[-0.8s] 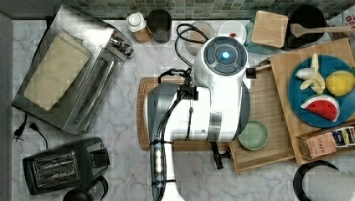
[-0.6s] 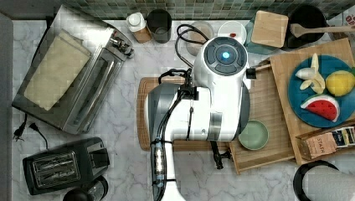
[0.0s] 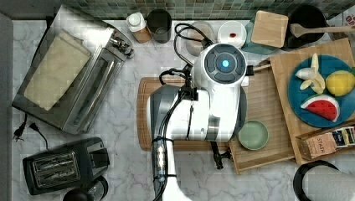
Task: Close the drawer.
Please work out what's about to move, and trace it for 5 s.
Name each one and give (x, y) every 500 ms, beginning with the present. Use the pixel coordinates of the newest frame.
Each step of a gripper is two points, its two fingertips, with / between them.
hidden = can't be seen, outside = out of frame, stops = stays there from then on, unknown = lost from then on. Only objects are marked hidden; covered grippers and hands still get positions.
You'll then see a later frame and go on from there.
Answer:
wooden drawer with black handle: (251, 118) (251, 118) (251, 118) (251, 118) (251, 118) (251, 118) (251, 118) (251, 118) (251, 118) (267, 114) (283, 110)
small green bowl: (254, 135) (254, 135) (254, 135) (254, 135) (254, 135) (254, 135) (254, 135) (254, 135) (254, 135) (270, 131) hidden
gripper: (202, 86)/(198, 83) (193, 95)/(188, 92) (178, 114)/(174, 114) (182, 123)/(177, 124) (184, 120)/(180, 121) (184, 123)/(180, 125) (185, 125)/(181, 127) (190, 131)/(187, 132) (207, 133)/(203, 135) (226, 129)/(222, 131) (243, 126)/(239, 127)

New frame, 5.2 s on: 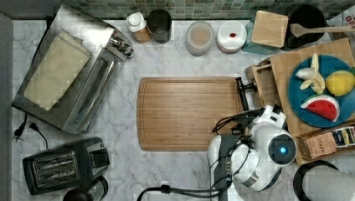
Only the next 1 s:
wooden drawer with black handle: (289, 108) (302, 105) (307, 103)
gripper: (248, 123)/(244, 124) (261, 120)/(257, 121) (266, 118)/(261, 120)

